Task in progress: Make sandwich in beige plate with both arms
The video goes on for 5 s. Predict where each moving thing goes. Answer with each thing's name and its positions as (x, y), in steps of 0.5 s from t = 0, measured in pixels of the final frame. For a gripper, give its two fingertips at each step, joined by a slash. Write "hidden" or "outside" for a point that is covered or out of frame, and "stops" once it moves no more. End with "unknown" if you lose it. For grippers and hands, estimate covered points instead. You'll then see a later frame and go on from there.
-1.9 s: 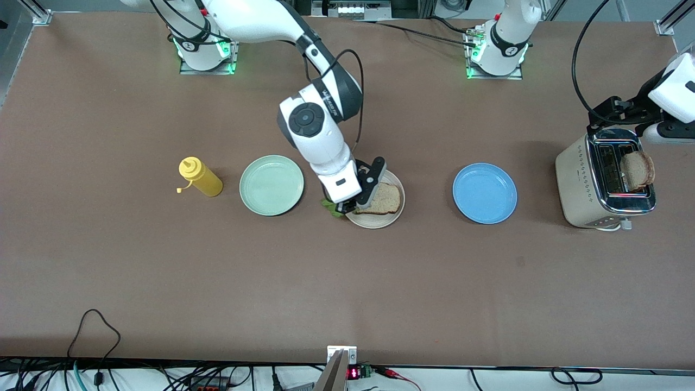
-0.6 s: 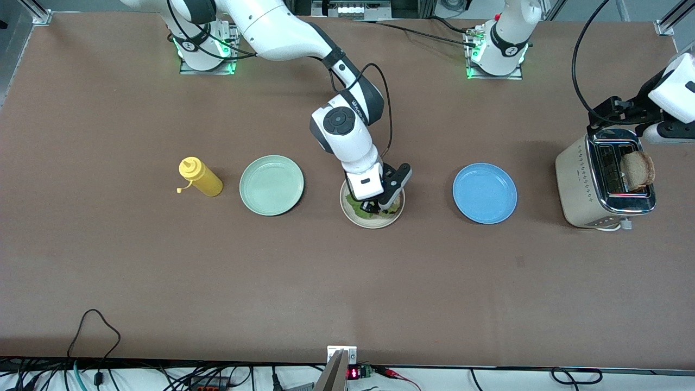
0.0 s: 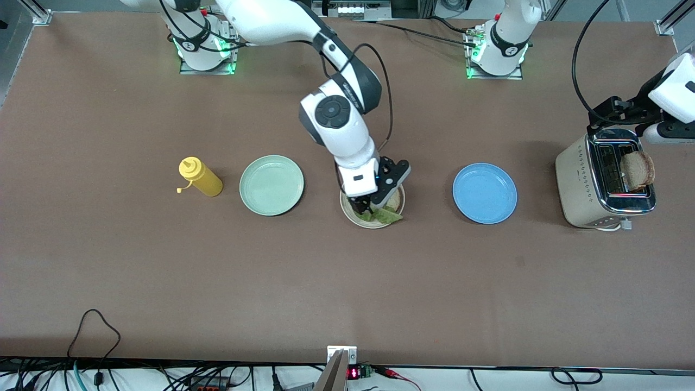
slice of bread: (637, 171) (637, 171) (637, 171) (637, 171) (637, 171) (637, 171) (637, 171) (636, 171) (641, 169) (636, 151) (556, 151)
robot's left gripper: (590, 132)/(635, 133) (591, 132)/(635, 133) (596, 134)/(640, 134) (617, 142)/(659, 138) (644, 156)/(686, 157) (652, 163)/(690, 168) (633, 167)/(664, 171) (637, 168)/(642, 169) (648, 164)/(652, 165) (658, 137)/(663, 139) (565, 138)/(569, 140)
robot's right gripper: (369, 212)/(390, 188) (317, 218)/(344, 194) (241, 225)/(275, 204) (154, 218)/(194, 205) (88, 182)/(132, 177) (67, 142)/(111, 143) (67, 116)/(112, 119) (62, 118)/(106, 121) (55, 119)/(99, 123) (58, 120)/(103, 123) (61, 126)/(106, 129)

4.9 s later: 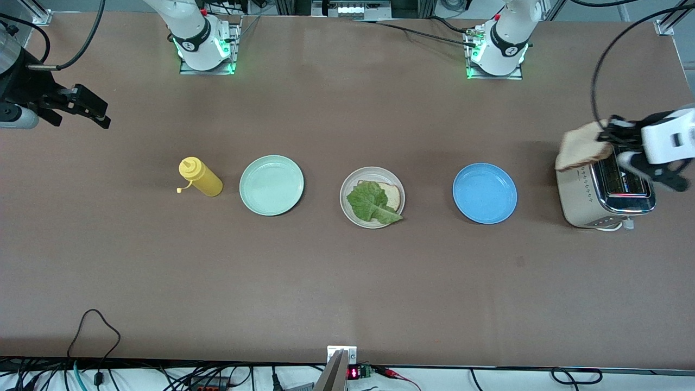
slice of bread: (584, 147) (486, 162) (417, 184) (381, 195) stops
robot's left gripper: (598, 137)/(602, 140) (500, 158)/(502, 160) (417, 187)/(419, 188) (392, 190)/(393, 192) (387, 191)/(388, 193) (389, 189)/(395, 199) (403, 183)/(415, 199) (438, 177)/(459, 194) (505, 166)/(535, 183) (556, 151)/(597, 165) (584, 139)/(630, 142)

